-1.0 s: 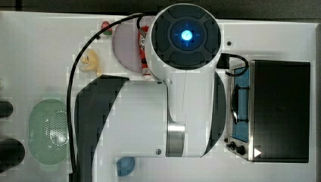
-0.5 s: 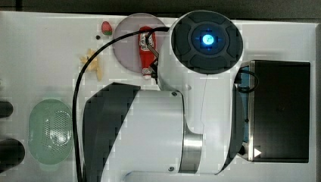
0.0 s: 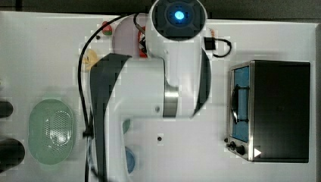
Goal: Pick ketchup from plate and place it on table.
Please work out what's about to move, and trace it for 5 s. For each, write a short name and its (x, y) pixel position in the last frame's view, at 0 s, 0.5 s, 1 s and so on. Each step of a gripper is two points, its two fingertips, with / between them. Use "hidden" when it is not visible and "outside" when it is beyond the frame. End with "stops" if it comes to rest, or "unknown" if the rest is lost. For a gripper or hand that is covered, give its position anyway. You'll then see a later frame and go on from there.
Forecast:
red ketchup bottle: (147, 51) hidden (147, 51) (147, 51) (147, 51) (146, 50) (147, 50) (148, 46) (159, 63) (169, 98) hidden
gripper: (175, 74)/(152, 54) (165, 70)/(143, 60) (162, 54)/(139, 49) (157, 50)/(136, 47) (157, 53)/(137, 51) (153, 47)/(139, 46) (153, 47)/(139, 46) (156, 44)/(141, 42) (167, 39)/(148, 34) (187, 83)/(170, 76) (177, 109)/(162, 104)

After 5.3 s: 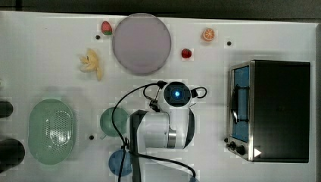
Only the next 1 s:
gripper: (176, 114)/(159, 108) (179, 111)/(158, 103) (189, 93)/(165, 75)

